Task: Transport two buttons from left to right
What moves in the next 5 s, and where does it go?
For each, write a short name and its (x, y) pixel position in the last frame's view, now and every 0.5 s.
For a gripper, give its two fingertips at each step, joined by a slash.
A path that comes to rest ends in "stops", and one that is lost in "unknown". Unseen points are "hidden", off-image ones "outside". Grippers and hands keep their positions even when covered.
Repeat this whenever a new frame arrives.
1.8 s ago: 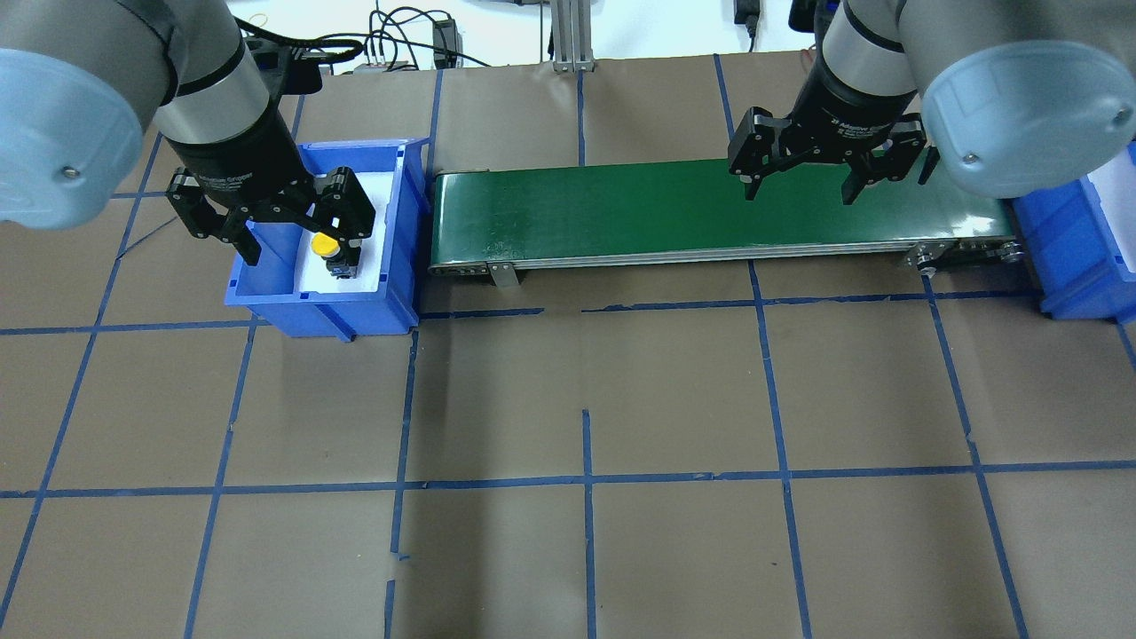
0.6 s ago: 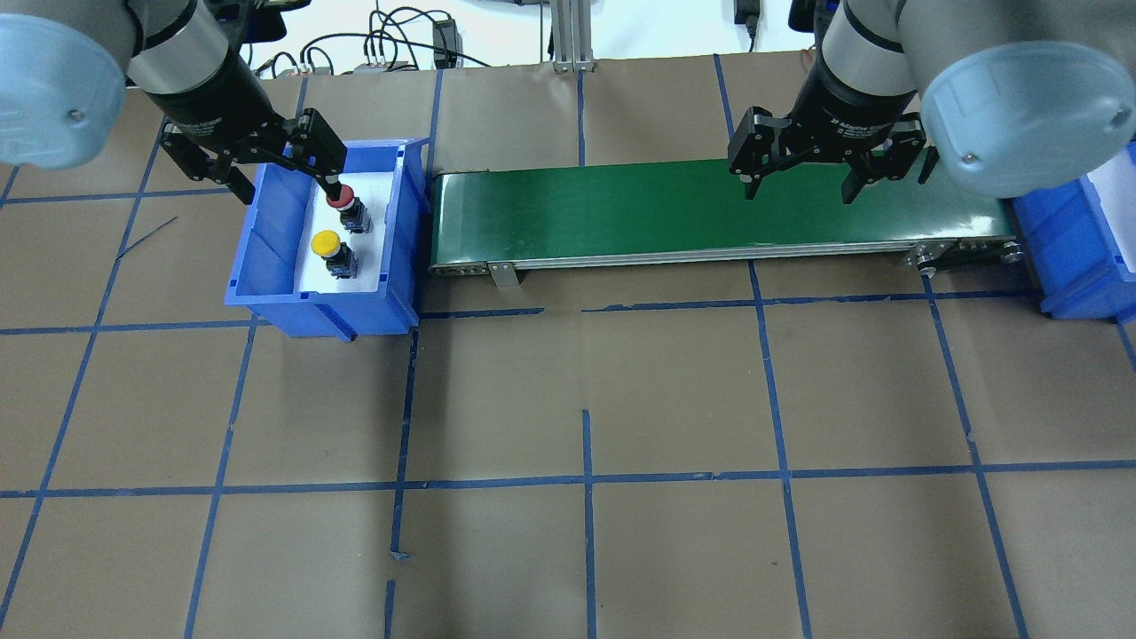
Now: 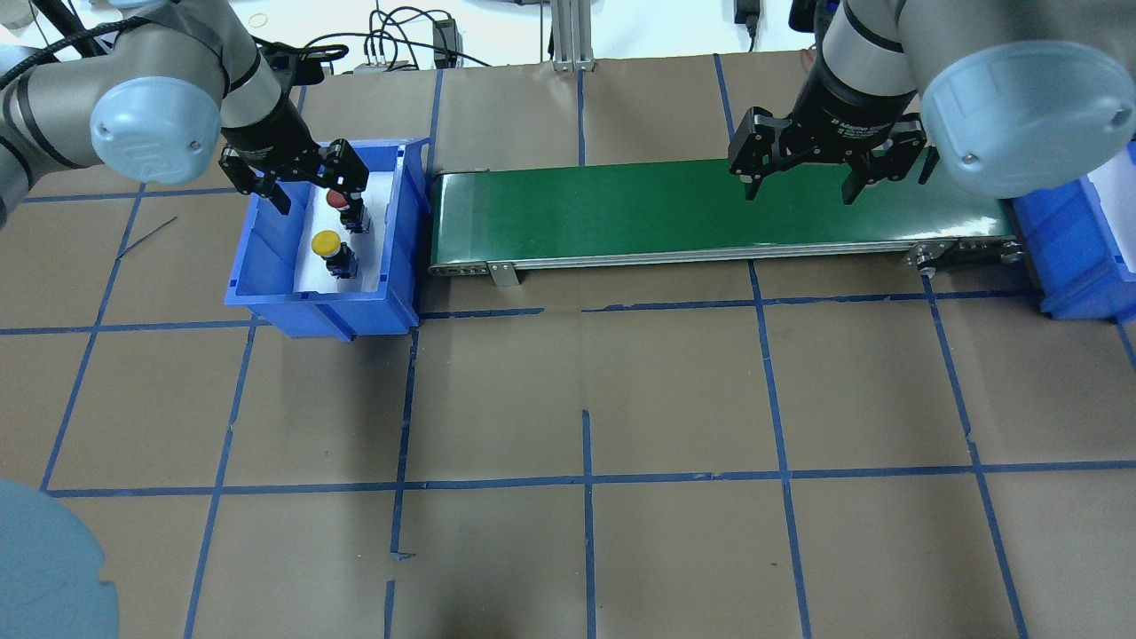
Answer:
yellow push button: (332, 254) (332, 254) (332, 254) (332, 254) (332, 254) (332, 254) (331, 254) (324, 248) (302, 229) (305, 199) (380, 190)
robot's left gripper: (288, 207)/(354, 205) (293, 221)/(355, 222) (294, 227)/(355, 228) (300, 235)/(358, 237) (295, 241)/(353, 242) (292, 245)/(348, 246) (297, 250)/(348, 250) (309, 247)/(336, 247) (281, 227)/(311, 227) (279, 200)/(315, 198) (406, 190)/(439, 187)
robot's right gripper: (752, 193)/(841, 197) (751, 201)/(842, 201) (750, 202)/(838, 196) (750, 203)/(837, 189) (762, 188)/(852, 175) (762, 196)/(855, 185) (743, 186)/(832, 177) stops

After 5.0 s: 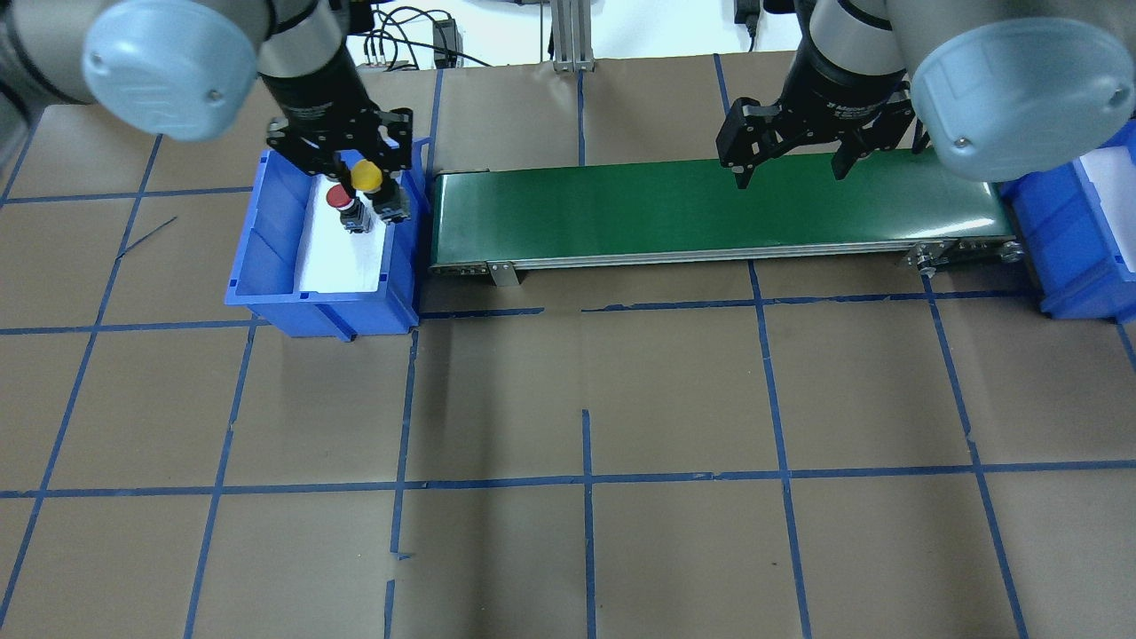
yellow push button: (378, 190) (469, 200) (474, 198) (467, 195) (462, 195) (458, 199) (459, 202) (463, 204) (472, 204) (482, 204) (493, 204)
robot's left gripper: (403, 190)/(436, 187) (460, 200)/(489, 196) (464, 200)/(492, 198) (449, 192)/(478, 192) (442, 193)/(471, 193) (439, 197)/(468, 198) (433, 198)/(471, 199) (414, 190)/(481, 192) (390, 165)/(461, 166) (305, 151)/(376, 148) (301, 161)/(368, 159)

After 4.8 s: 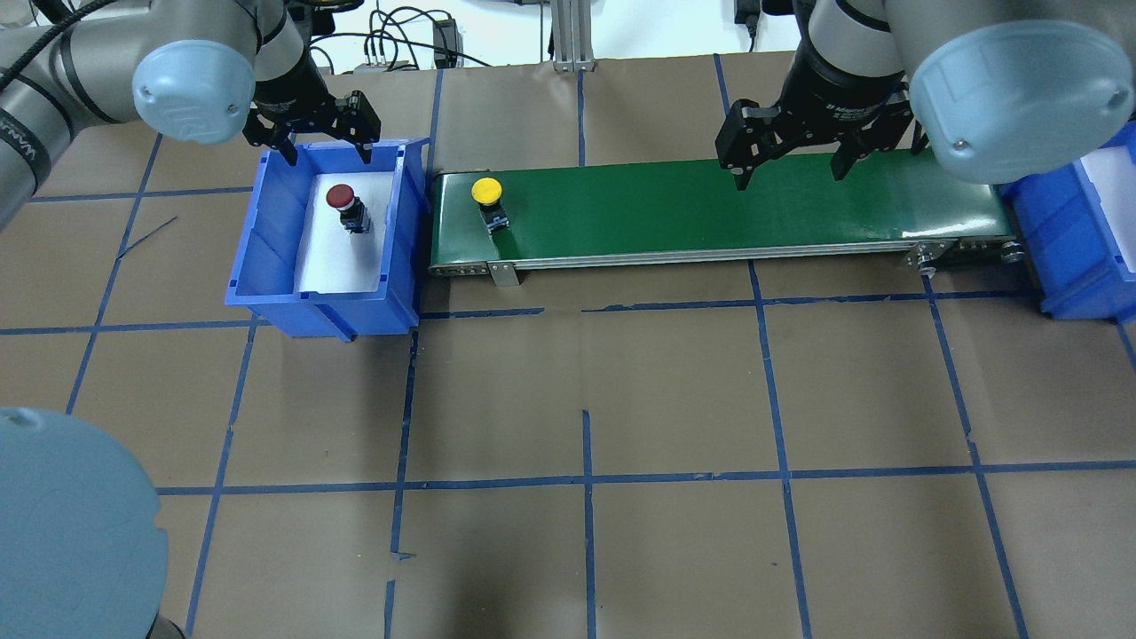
yellow push button: (490, 204) (500, 203) (510, 203) (520, 202) (530, 201) (540, 201) (547, 201) (560, 201) (570, 201) (580, 200) (591, 199)
red push button: (346, 208) (346, 208) (346, 208) (340, 201) (328, 188) (316, 174) (316, 164) (366, 157) (424, 171) (436, 185) (445, 185)
robot's left gripper: (296, 158)/(364, 156) (313, 174)/(375, 172) (307, 188)/(368, 187) (311, 197)/(368, 195) (330, 195)/(357, 194) (305, 168)/(334, 167) (274, 144)/(309, 141) (356, 147)/(390, 143) (407, 162)/(438, 158) (418, 180)/(448, 177) (429, 178)/(458, 175)
robot's right gripper: (742, 182)/(831, 173) (742, 182)/(831, 174) (742, 182)/(831, 174) (742, 183)/(831, 175) (742, 183)/(831, 174) (742, 183)/(830, 174) (743, 183)/(832, 174) (748, 183)/(837, 174) (751, 180)/(840, 169) (767, 172)/(855, 160) (790, 166)/(880, 157)

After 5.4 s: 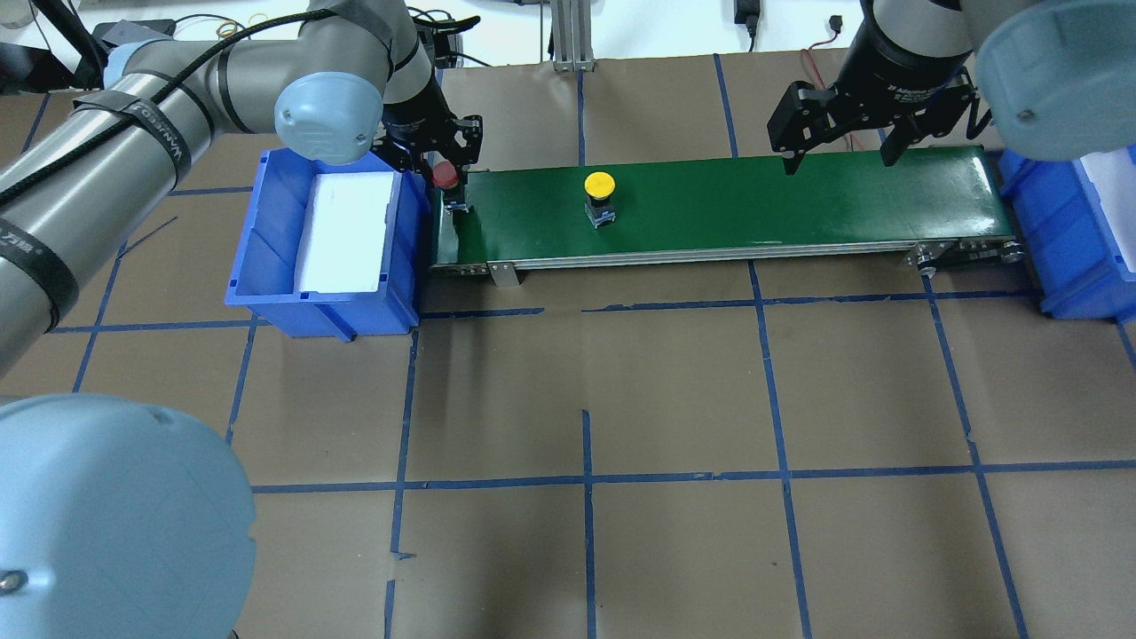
yellow push button: (600, 199) (608, 199) (620, 197) (630, 197) (640, 196) (651, 195) (659, 195) (665, 195) (680, 195) (690, 193) (700, 193)
red push button: (449, 186) (451, 188) (455, 190) (465, 192) (475, 192) (486, 191) (494, 190) (500, 190) (515, 190) (525, 188) (535, 188)
robot's left gripper: (432, 180)/(461, 176) (433, 181)/(461, 177) (428, 180)/(465, 176) (412, 173)/(475, 165) (377, 144)/(450, 136) (289, 174)/(372, 164) (208, 208)/(301, 198) (199, 212)/(293, 201) (197, 216)/(291, 205) (192, 220)/(286, 207) (190, 222)/(284, 209)
robot's right gripper: (790, 166)/(880, 159) (793, 169)/(884, 164) (794, 171)/(886, 166) (794, 173)/(885, 167) (794, 173)/(885, 167) (793, 177)/(884, 171) (791, 191)/(880, 181) (788, 160)/(871, 144) (833, 133)/(900, 104) (897, 114)/(954, 81) (922, 164)/(960, 125)

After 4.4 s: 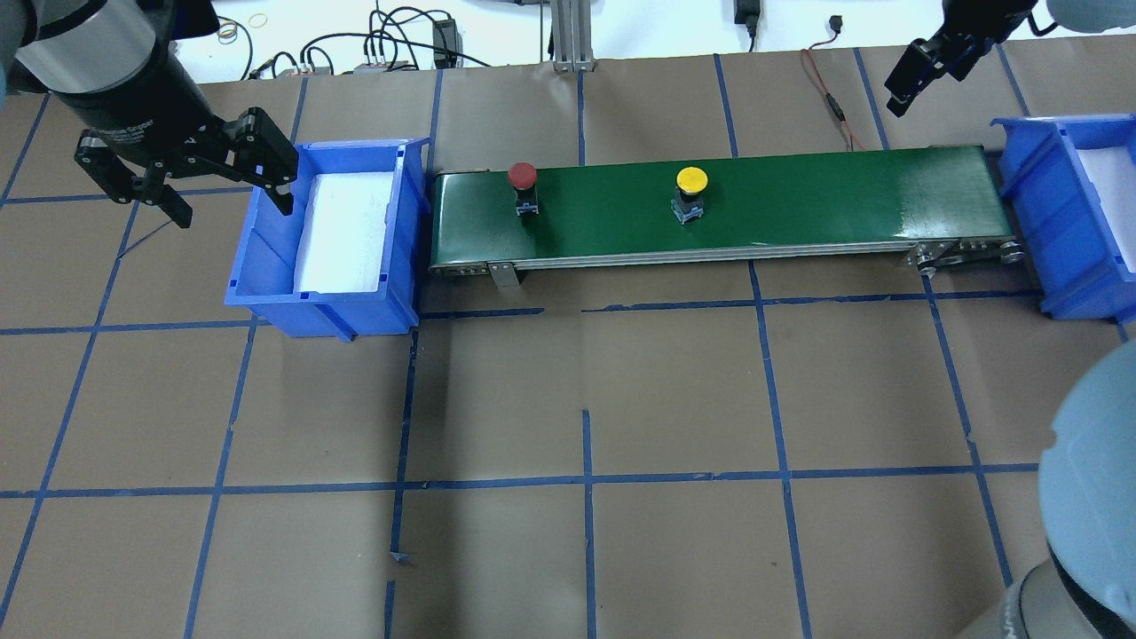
yellow push button: (689, 193) (699, 193) (710, 193) (720, 193) (730, 192) (738, 192) (746, 192) (759, 190) (770, 190) (779, 190) (789, 189)
red push button: (524, 188) (534, 188) (544, 188) (554, 187) (563, 187) (572, 186) (580, 186) (592, 186) (603, 185) (612, 185) (622, 185)
robot's right gripper: (893, 109)/(951, 77) (921, 159)/(961, 122) (919, 186)/(943, 141) (911, 195)/(931, 146) (913, 207)/(929, 154) (914, 215)/(918, 160) (915, 211)/(919, 155) (916, 209)/(919, 152) (917, 208)/(920, 151) (916, 208)/(917, 151) (920, 212)/(910, 156)

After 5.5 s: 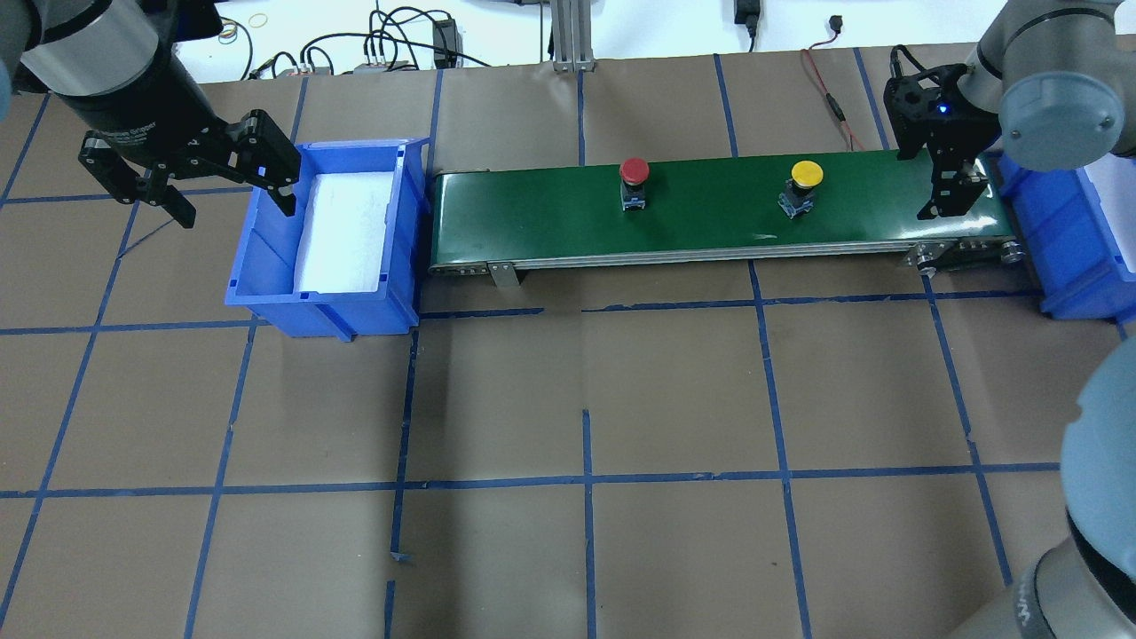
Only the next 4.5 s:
yellow push button: (802, 188) (811, 188) (822, 186) (832, 186) (841, 186) (849, 186) (857, 185) (875, 174) (908, 143) (942, 112)
red push button: (634, 183) (644, 183) (654, 183) (663, 181) (674, 181) (680, 181) (691, 181) (700, 181) (708, 180) (716, 180)
robot's right gripper: (923, 215)/(905, 160) (924, 217)/(906, 162) (923, 216)/(905, 161) (914, 212)/(899, 156) (889, 213)/(874, 158) (879, 214)/(864, 160) (878, 214)/(863, 160) (878, 207)/(866, 162) (881, 193)/(874, 167) (948, 125)/(942, 96)

